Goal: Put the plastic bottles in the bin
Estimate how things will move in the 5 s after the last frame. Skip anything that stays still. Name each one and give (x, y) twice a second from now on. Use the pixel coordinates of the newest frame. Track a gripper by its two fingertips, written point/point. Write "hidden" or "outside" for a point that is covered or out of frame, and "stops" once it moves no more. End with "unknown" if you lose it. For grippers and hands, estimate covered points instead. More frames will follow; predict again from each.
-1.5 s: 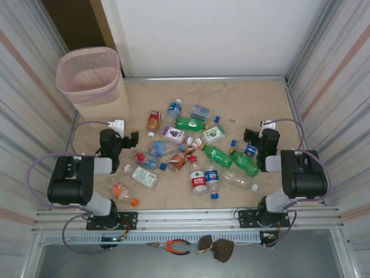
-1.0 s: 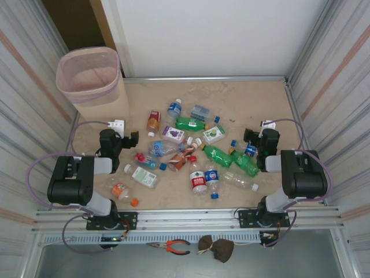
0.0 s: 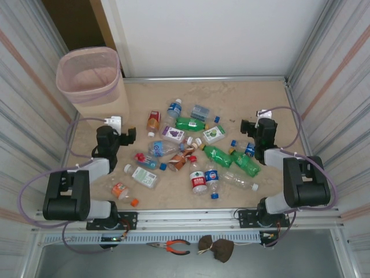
clear bottle with orange cap: (121, 192) (121, 192) (121, 192) (121, 192) (121, 192) (121, 189) (120, 182) (119, 175) (120, 154) (120, 110) (106, 59)
robot's left gripper: (112, 127)/(132, 128) (123, 126)/(144, 129) (123, 145)/(140, 140) (105, 182)/(120, 167) (112, 195)/(124, 179) (115, 198)/(124, 185) (116, 195)/(124, 184) (115, 190)/(123, 179) (114, 157)/(122, 148) (113, 106)/(123, 102) (96, 48)/(109, 49)
robot's right gripper: (247, 121)/(267, 123) (245, 120)/(265, 123) (240, 131)/(260, 135) (240, 132)/(260, 136) (240, 132)/(260, 136) (241, 133)/(261, 137) (242, 133)/(262, 138) (242, 133)/(262, 137) (244, 127)/(265, 132) (245, 122)/(266, 126) (246, 119)/(267, 123)

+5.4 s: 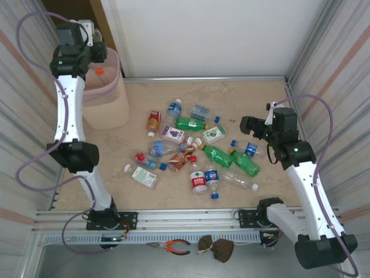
clear bottle with orange cap: (98, 51) (103, 65) hidden hidden hidden hidden hidden hidden hidden hidden hidden
bin with pink liner: (94, 87) (94, 87) (94, 88) (95, 92) (96, 94) (97, 96) stops
robot's left gripper: (89, 48)/(101, 47) (99, 73)/(109, 72) (103, 91)/(112, 90) (105, 100)/(114, 98) (109, 105)/(120, 104) (106, 101)/(121, 99) (100, 81)/(116, 79) (127, 73)/(143, 76) (150, 93)/(165, 97) (153, 110)/(165, 112) (150, 114)/(161, 116)
robot's right gripper: (246, 121)/(267, 124) (243, 121)/(265, 125) (242, 123)/(264, 127) (241, 125)/(263, 128) (241, 125)/(262, 128) (240, 125)/(262, 129) (240, 124)/(262, 127) (241, 124)/(263, 127) (242, 126)/(263, 129) stops

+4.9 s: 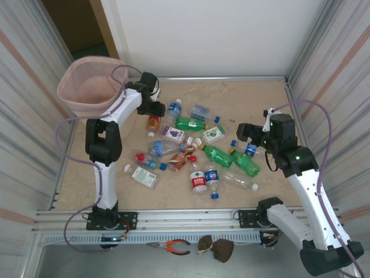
amber tea bottle with white cap: (153, 123) (153, 123) (154, 123) (155, 124) (154, 114) (149, 100) (129, 96) (110, 91) (98, 89) hidden hidden
robot's left gripper: (149, 113)/(161, 115) (150, 116)/(162, 117) (150, 117)/(162, 119) (151, 119)/(162, 120) (149, 113)/(160, 114) (147, 87)/(160, 89) (122, 60)/(137, 63) (84, 61)/(100, 61) (88, 89)/(101, 89) (97, 103)/(108, 103) (102, 111)/(116, 109)

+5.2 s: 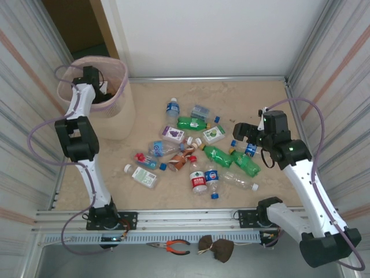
clear bottle with red label and cap: (197, 176) (197, 176) (197, 176) (197, 176) (197, 176) (195, 176) (195, 176) (196, 176) (198, 176) (196, 155) (191, 116)
bin with pink liner: (97, 97) (97, 97) (101, 99) (104, 100) stops
robot's left gripper: (102, 109)/(117, 107) (98, 98)/(114, 95) (104, 89)/(120, 88) (108, 93)/(125, 92) (98, 89)/(117, 87) (106, 97)/(124, 96) (114, 100)/(131, 100) (116, 101)/(133, 100) (116, 101)/(133, 100) (137, 98)/(152, 101) (173, 103)/(181, 115)
robot's right gripper: (238, 129)/(259, 134) (228, 139)/(249, 141) (212, 155)/(230, 154) (197, 171)/(214, 167) (194, 163)/(205, 161) (188, 160)/(198, 158) (188, 162)/(198, 160) (188, 161)/(197, 160) (190, 162)/(196, 161) (188, 140)/(195, 140) (202, 109)/(208, 109)

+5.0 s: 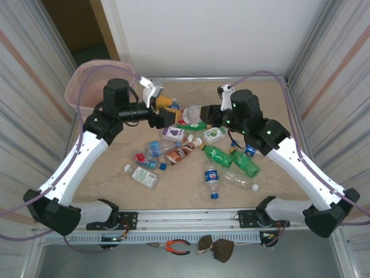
clear bottle with red label and cap: (191, 116) (194, 111) (193, 119) (190, 126) (188, 125) (167, 98) (133, 76) (119, 83) (108, 89) hidden hidden
robot's left gripper: (173, 103)/(180, 114) (189, 115)/(192, 138) (187, 114)/(192, 138) (187, 116)/(192, 140) (190, 121)/(192, 137) (171, 97)/(178, 110) (111, 71)/(124, 76) (97, 86)/(108, 88) (103, 101)/(113, 102) (100, 110)/(112, 109) (99, 103)/(114, 101)
robot's right gripper: (202, 110)/(208, 109) (206, 106)/(212, 104) (204, 117)/(210, 115) (201, 125)/(206, 122) (198, 127)/(209, 121) (220, 113)/(237, 111) (217, 113)/(234, 113) (215, 115)/(232, 115) (215, 119)/(232, 119) (216, 122)/(233, 123) (220, 129)/(237, 130)

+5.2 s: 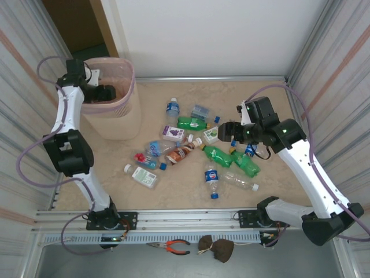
Pepsi bottle with blue cap: (212, 179) (212, 179) (212, 179) (211, 179) (211, 178) (210, 177) (211, 172) (215, 146) (215, 127) (212, 121) (209, 120)
robot's left gripper: (99, 97)/(113, 95) (99, 86)/(114, 84) (106, 88)/(121, 87) (114, 94)/(128, 93) (114, 95)/(129, 95) (116, 96)/(130, 96) (125, 96)/(139, 97) (157, 94)/(168, 104) (184, 102)/(188, 120) (207, 117)/(206, 134) (216, 119)/(215, 132)
robot's right gripper: (221, 134)/(238, 135) (214, 156)/(231, 154) (220, 172)/(236, 168) (202, 173)/(218, 171) (200, 169)/(215, 168) (200, 170)/(212, 168) (198, 164)/(210, 163) (204, 131)/(217, 132) (209, 109)/(220, 111) (206, 105)/(216, 103) (202, 108)/(212, 105)

